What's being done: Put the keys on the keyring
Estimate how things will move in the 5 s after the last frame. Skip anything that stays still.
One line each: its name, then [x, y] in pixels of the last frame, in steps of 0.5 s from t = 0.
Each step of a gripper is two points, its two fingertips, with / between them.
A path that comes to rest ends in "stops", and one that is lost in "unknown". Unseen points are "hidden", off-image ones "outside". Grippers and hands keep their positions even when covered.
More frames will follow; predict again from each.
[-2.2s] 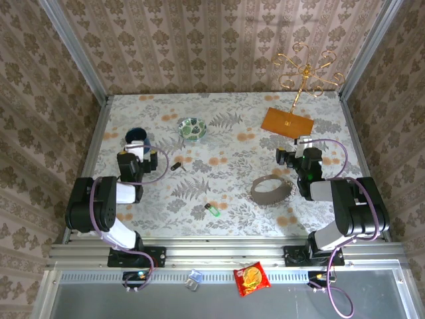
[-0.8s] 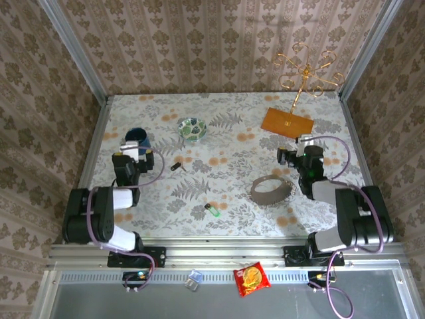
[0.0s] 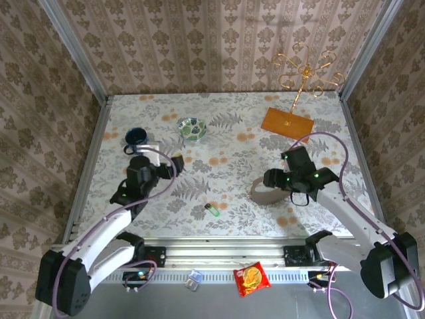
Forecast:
metal keyring plate with small rings: [271, 190] [271, 190] [271, 190] [270, 190] [270, 189] [265, 185] [247, 180] [234, 171] [227, 179] [218, 189] [224, 186]
robot's left gripper: [157, 153]/[179, 155] [176, 162]/[196, 163] [177, 156]/[197, 155] [176, 155]/[196, 154] [176, 156]/[196, 155] [176, 151]/[196, 152] [195, 140]/[204, 147] [208, 136]/[213, 145] [219, 162]/[220, 170] [222, 167]/[222, 173] [223, 172]/[223, 174]
robot's right gripper: [267, 179]/[283, 182] [265, 204]/[275, 205] [260, 206]/[266, 206] [262, 206]/[264, 206] [261, 205]/[261, 205] [262, 194]/[263, 194] [254, 169]/[255, 169] [236, 159]/[236, 159] [229, 168]/[229, 168] [225, 172]/[225, 172] [223, 173]/[223, 172]

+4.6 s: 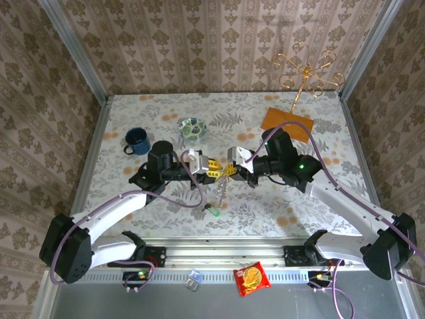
metal keyring plate with small rings: [222, 188] [224, 185] [230, 195] [228, 197] [226, 196] [228, 198] [232, 195] [233, 196] [228, 200] [223, 192] [217, 184]
robot's left gripper: [222, 168]/[223, 174] [223, 173]/[223, 174] [225, 185]/[225, 186] [227, 184]/[227, 185] [227, 180]/[228, 186] [228, 186]/[228, 188] [227, 187]/[227, 188] [228, 186]/[228, 187] [227, 185]/[228, 187] [226, 182]/[226, 183] [211, 169]/[211, 169]
robot's right gripper: [225, 172]/[225, 172] [224, 173]/[224, 172] [233, 184]/[234, 177] [230, 186]/[231, 181] [230, 186]/[230, 185] [229, 187]/[229, 187] [232, 189]/[233, 182] [230, 188]/[230, 185] [229, 187]/[229, 186] [232, 190]/[234, 178] [240, 185]/[246, 182]

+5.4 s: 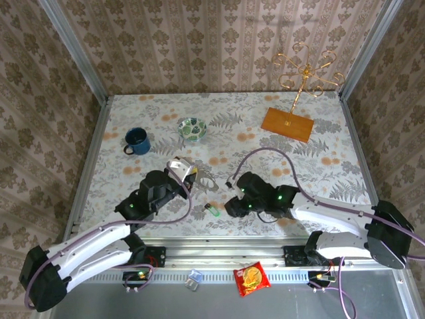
metal keyring plate with small rings: [205, 181] [181, 176] [170, 174] [174, 174] [184, 174] [193, 175] [205, 180] [208, 183] stops
key with green tag: [212, 209] hidden hidden hidden hidden [240, 211] [243, 211] [246, 215] stops
robot's left gripper: [195, 168]/[196, 168] [166, 165]/[166, 165] [155, 166]/[156, 166] [155, 166]/[155, 166] [169, 163]/[169, 164] [183, 161]/[183, 161] [196, 167]/[196, 168] [200, 170]/[201, 170] stops
robot's right gripper: [227, 207]/[233, 202] [207, 218]/[213, 210] [204, 212]/[209, 206] [206, 207]/[208, 205] [227, 204]/[227, 204] [244, 204]/[244, 204] [249, 206]/[249, 206] [249, 208]/[252, 208] stops

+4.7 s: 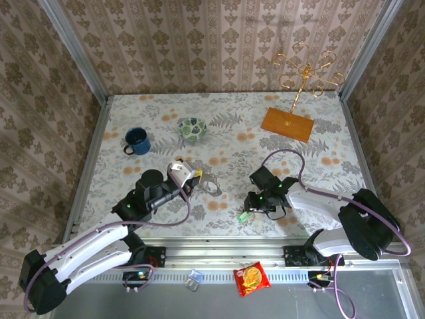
metal keyring plate with small rings: [209, 184] [210, 185] [210, 185] [211, 185] [210, 186] [218, 197] [226, 208] [227, 208] stops
key with green tag: [246, 215] [246, 215] [246, 215] [246, 215] [246, 213] [244, 200] [241, 187] [238, 190] [236, 194] [233, 197] [233, 197]
robot's left gripper: [201, 170]/[201, 171] [202, 172]/[203, 172] [202, 172]/[203, 172] [203, 173]/[203, 173] [203, 173]/[203, 174] [212, 184]/[212, 184] [224, 194]/[224, 195] [226, 195]/[226, 196] stops
robot's right gripper: [247, 208]/[253, 209] [247, 209]/[251, 210] [248, 209]/[250, 210] [249, 209]/[249, 209] [249, 206]/[250, 206] [250, 184]/[250, 184] [242, 184]/[242, 184] [235, 195]/[235, 194] [233, 194]/[233, 194] stops

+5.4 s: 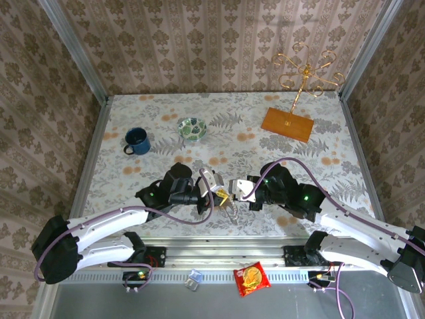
robot's right gripper: [232, 193]/[232, 193] [232, 194]/[232, 194] [232, 195]/[232, 195] [231, 197]/[231, 196] [237, 203]/[238, 192] [234, 195]/[235, 188] [232, 195]/[233, 190] [231, 193]/[231, 192] [231, 196]/[231, 195] stops

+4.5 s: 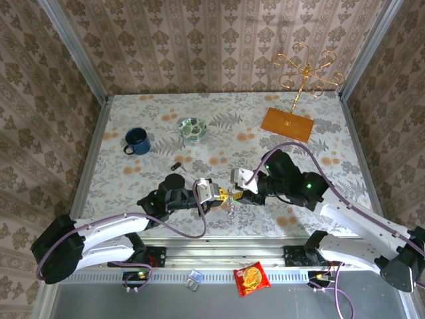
robot's right gripper: [233, 196]/[234, 188] [233, 197]/[235, 189] [234, 195]/[235, 188] [232, 194]/[232, 194] [231, 195]/[231, 195] [234, 199]/[235, 189] [232, 197]/[234, 189] [230, 196]/[231, 192] [230, 195]/[230, 195] stops

